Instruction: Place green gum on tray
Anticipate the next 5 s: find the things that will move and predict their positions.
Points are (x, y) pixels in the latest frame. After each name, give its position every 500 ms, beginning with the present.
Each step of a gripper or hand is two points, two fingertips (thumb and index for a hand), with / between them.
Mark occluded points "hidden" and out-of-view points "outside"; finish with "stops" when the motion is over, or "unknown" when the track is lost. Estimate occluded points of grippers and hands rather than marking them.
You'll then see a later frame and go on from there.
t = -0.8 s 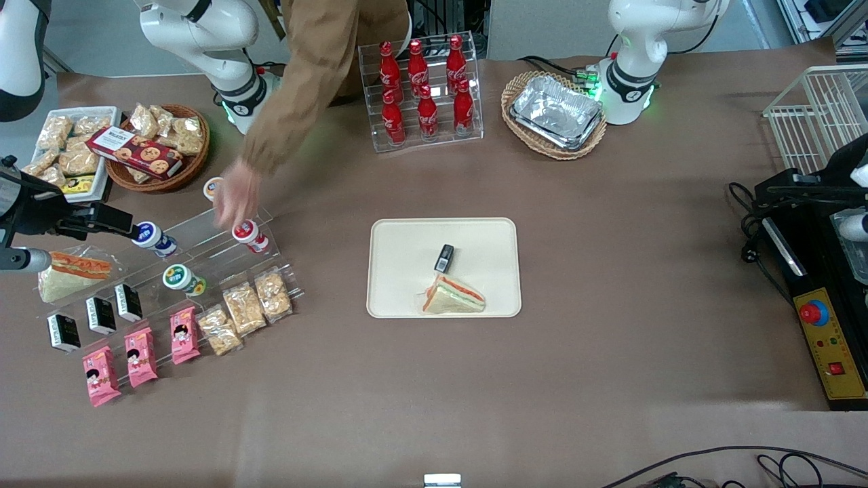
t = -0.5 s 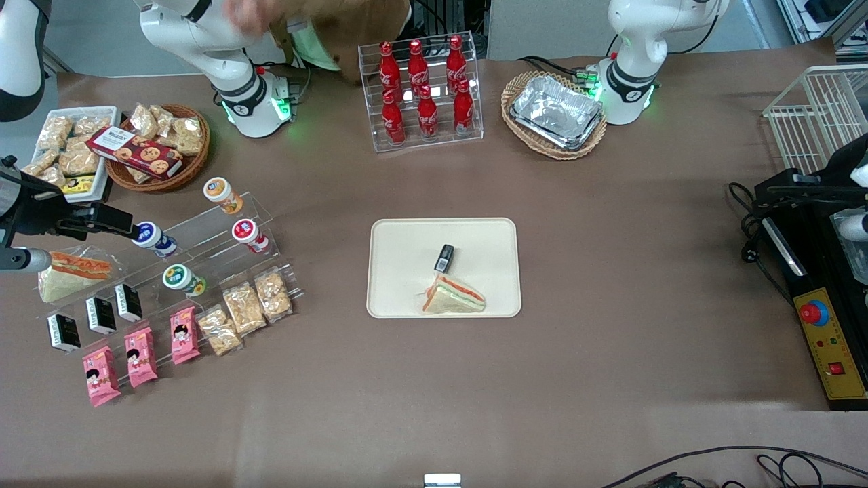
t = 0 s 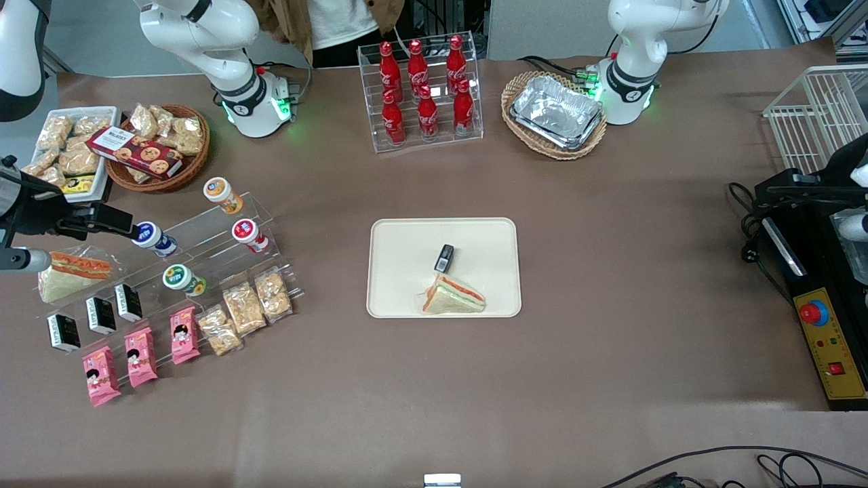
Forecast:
green-lidded gum bottle: (183, 279) (183, 279) (183, 279) (183, 279) (183, 279) (183, 279) (183, 279) (182, 278) (166, 271) (130, 247) (155, 216)
gripper: (91, 234)/(138, 233) (82, 227)/(131, 225) (78, 226)/(128, 220) (114, 241)/(158, 232) (142, 257)/(182, 246) (159, 276)/(197, 265) (163, 285)/(201, 273) (173, 284)/(197, 276) (157, 276)/(180, 269) (114, 246)/(141, 237) (141, 214)/(167, 208)

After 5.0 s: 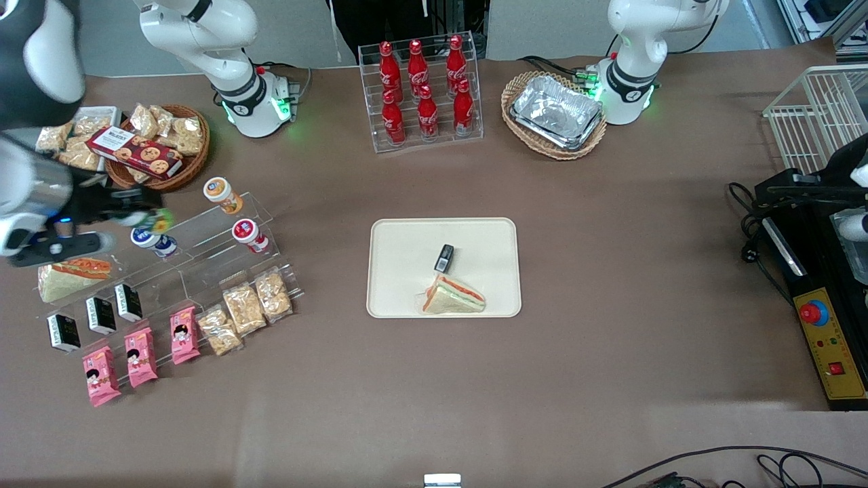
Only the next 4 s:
green-lidded gum bottle: (151, 217) (246, 195) (330, 221) (367, 236) (386, 240) stops
human hand on the right: outside outside outside outside outside (446, 19)/(453, 27) (444, 22)/(450, 30) (412, 22)/(418, 29) (381, 18)/(387, 26)
gripper: (135, 215)/(161, 209) (235, 186)/(261, 185) (323, 216)/(345, 216) (361, 229)/(381, 231) (379, 237)/(397, 240) (380, 238)/(405, 242) (372, 244)/(406, 249) (292, 251)/(333, 252) (175, 249)/(222, 250)

